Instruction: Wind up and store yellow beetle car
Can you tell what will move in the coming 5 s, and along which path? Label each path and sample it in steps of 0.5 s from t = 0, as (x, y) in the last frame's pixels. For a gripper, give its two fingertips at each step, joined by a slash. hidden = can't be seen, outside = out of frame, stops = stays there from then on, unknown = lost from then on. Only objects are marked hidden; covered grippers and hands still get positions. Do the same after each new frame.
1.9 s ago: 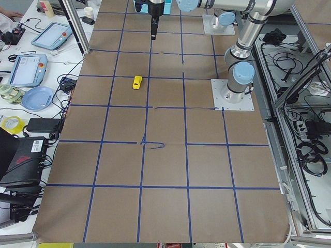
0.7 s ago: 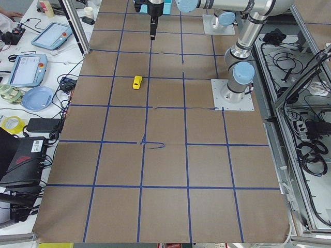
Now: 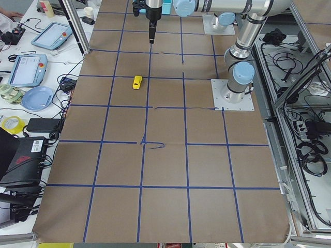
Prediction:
robot's left gripper: (152, 44)/(153, 33) (150, 44)/(152, 34) (150, 44)/(152, 34) (150, 44)/(152, 33) (148, 44)/(152, 34) (143, 54)/(154, 46) (135, 65)/(149, 63) (133, 75)/(146, 74) (130, 76)/(143, 77) (130, 79)/(142, 80) (132, 80)/(144, 80)

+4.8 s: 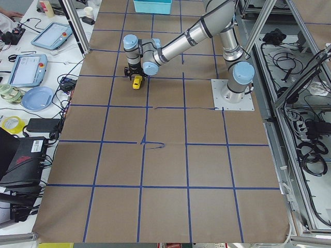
yellow beetle toy car: (137, 82) (137, 82) (138, 83) (137, 85) (137, 88) (137, 94) (139, 92) (141, 88) (143, 83) (146, 57) (149, 32)
robot's left gripper: (132, 80)/(144, 80) (133, 80)/(144, 80) (135, 81)/(142, 81) (135, 82)/(141, 82) (135, 86)/(141, 86) (135, 92)/(141, 92) (136, 98)/(142, 98) (136, 102)/(143, 102) (132, 101)/(145, 101) (131, 98)/(144, 98) (131, 75)/(144, 73)

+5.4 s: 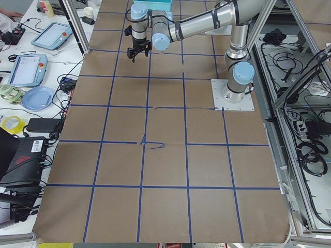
robot's left gripper: (134, 62)/(146, 57) (141, 53)/(149, 45) (152, 46)/(155, 36) (151, 42)/(152, 32) stops
robot's right gripper: outside outside (159, 6)/(155, 0) (163, 19)/(155, 15) (163, 16)/(153, 14) (159, 15)/(149, 14) (158, 16)/(148, 16) (158, 17)/(149, 17) (155, 16)/(151, 16) (149, 3)/(144, 3) outside

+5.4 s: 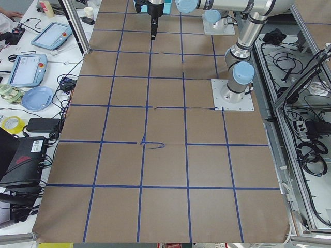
robot's right gripper: outside (157, 1)/(153, 1) (158, 3)/(154, 3) outside outside outside outside outside outside outside outside

